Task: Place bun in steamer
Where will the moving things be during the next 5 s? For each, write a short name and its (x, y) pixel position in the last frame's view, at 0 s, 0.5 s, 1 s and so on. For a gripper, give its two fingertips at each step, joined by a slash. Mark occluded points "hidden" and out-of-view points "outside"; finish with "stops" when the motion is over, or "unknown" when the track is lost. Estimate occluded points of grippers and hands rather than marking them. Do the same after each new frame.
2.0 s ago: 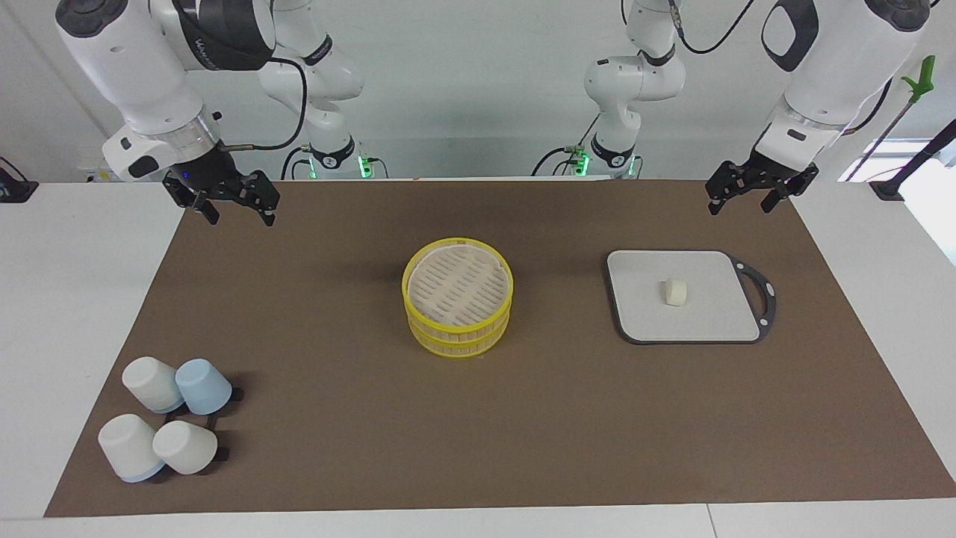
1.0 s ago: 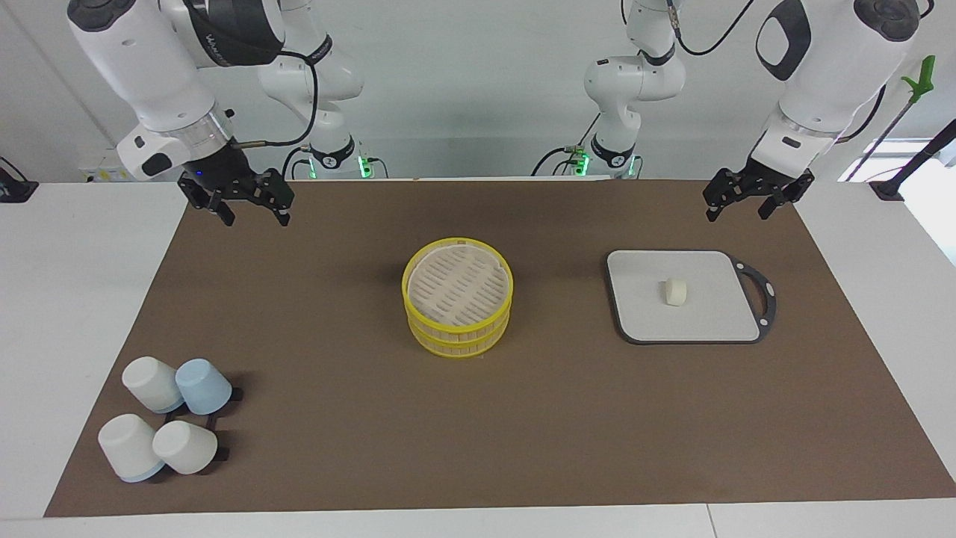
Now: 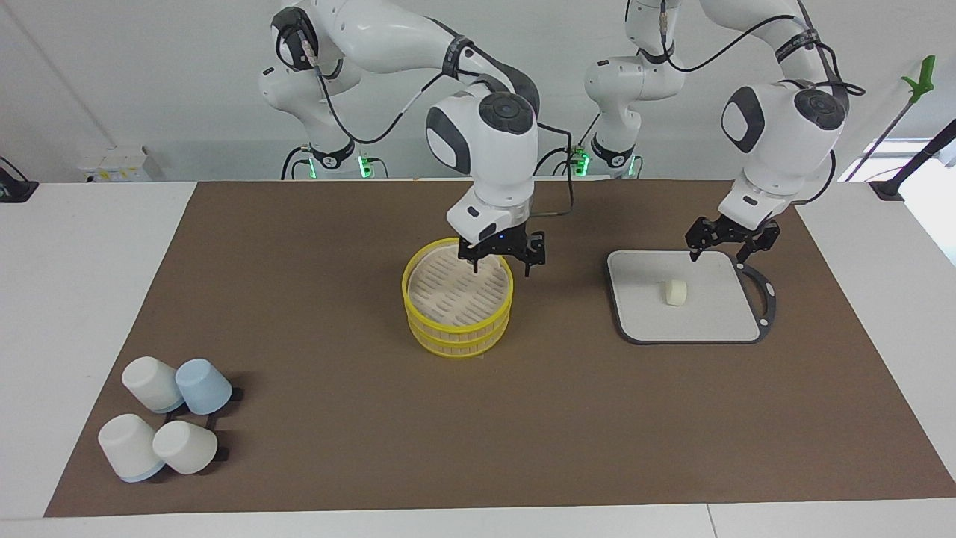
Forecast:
yellow-rimmed bamboo steamer lid: (457, 290) (457, 290) (457, 290) (457, 290) (457, 290) (457, 290) (456, 290) (454, 286) (422, 279) (330, 303) (276, 311)
small white bun: (675, 293) (675, 293) (675, 293) (675, 293) (676, 293) (678, 293) (679, 291) (683, 282) (665, 269) (601, 261) (519, 261)
robot's left gripper: (696, 258)/(740, 259) (679, 286)/(720, 288) (669, 291)/(709, 294) (663, 295)/(702, 299) (665, 300)/(689, 302) (672, 301)/(682, 302) (674, 302)/(684, 302) (676, 291)/(686, 291) (666, 278)/(677, 278) (596, 268)/(607, 267) (510, 268)/(520, 268)
robot's right gripper: (477, 272)/(523, 275) (487, 296)/(530, 298) (494, 275)/(536, 272) (481, 287)/(521, 283) (489, 287)/(523, 283) (495, 288)/(517, 285) (505, 287)/(511, 286) (506, 284)/(509, 283) (485, 267)/(489, 266) (393, 293)/(397, 292) (340, 300)/(345, 300)

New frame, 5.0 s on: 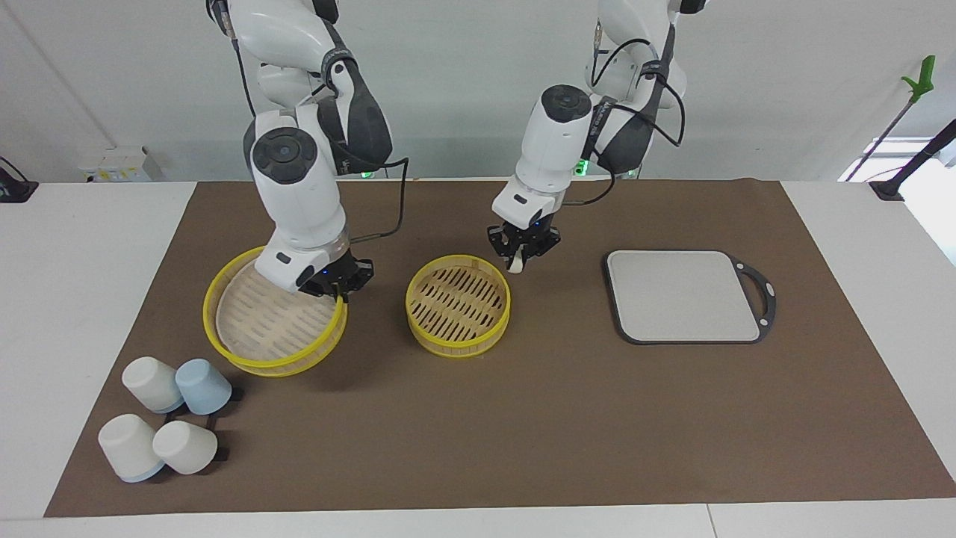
yellow-rimmed bamboo steamer lid: (275, 311) (255, 309) (247, 315) (248, 312) (256, 311) (290, 303) (357, 277) (426, 266) (449, 280) (455, 289) (455, 292)
small white bun: (517, 262) (470, 280) (468, 300) (465, 306) (465, 306) (465, 306) (465, 306) hidden hidden hidden hidden
robot's left gripper: (508, 269)/(519, 269) (460, 289)/(470, 289) (461, 309)/(473, 309) (451, 307)/(482, 307) (470, 297)/(514, 294) (556, 283)/(602, 277) (685, 258)/(732, 249) (709, 227)/(757, 222) (701, 219)/(748, 216) stops
robot's right gripper: (339, 300)/(344, 300) (319, 299)/(323, 298) (312, 305)/(317, 304) (314, 302)/(318, 302) (315, 302)/(320, 302) (338, 300)/(342, 300) (417, 269)/(422, 268) (489, 257)/(493, 257) (501, 284)/(505, 284) (509, 289)/(513, 289) (506, 293)/(510, 293)

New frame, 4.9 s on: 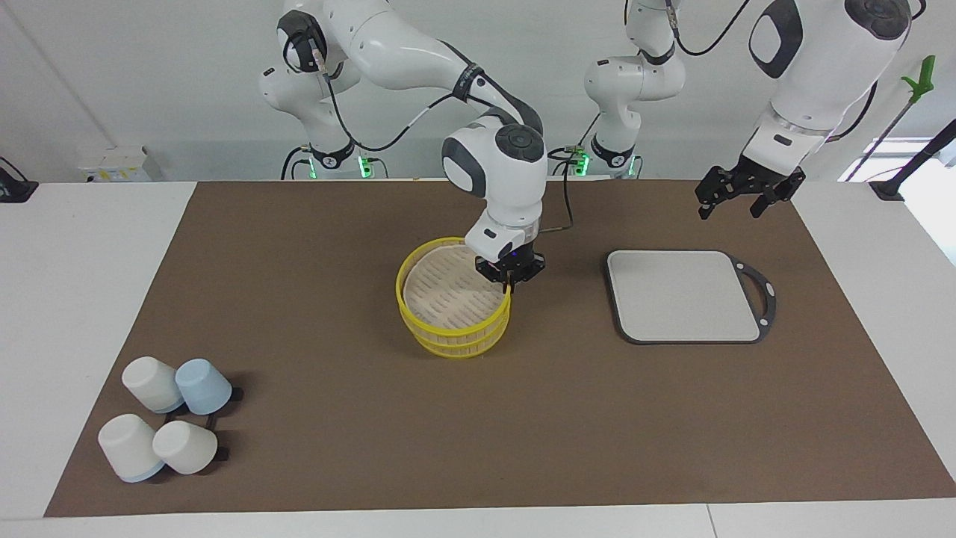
robot's right gripper: (506, 292)/(509, 292) (508, 292)/(512, 292) (511, 289)/(515, 289) (510, 289)/(513, 289) (508, 289)/(512, 289) (507, 289)/(511, 289) (479, 282)/(507, 282) (359, 261)/(410, 264) (236, 235)/(289, 243) (243, 222)/(294, 229) (239, 222)/(286, 226)

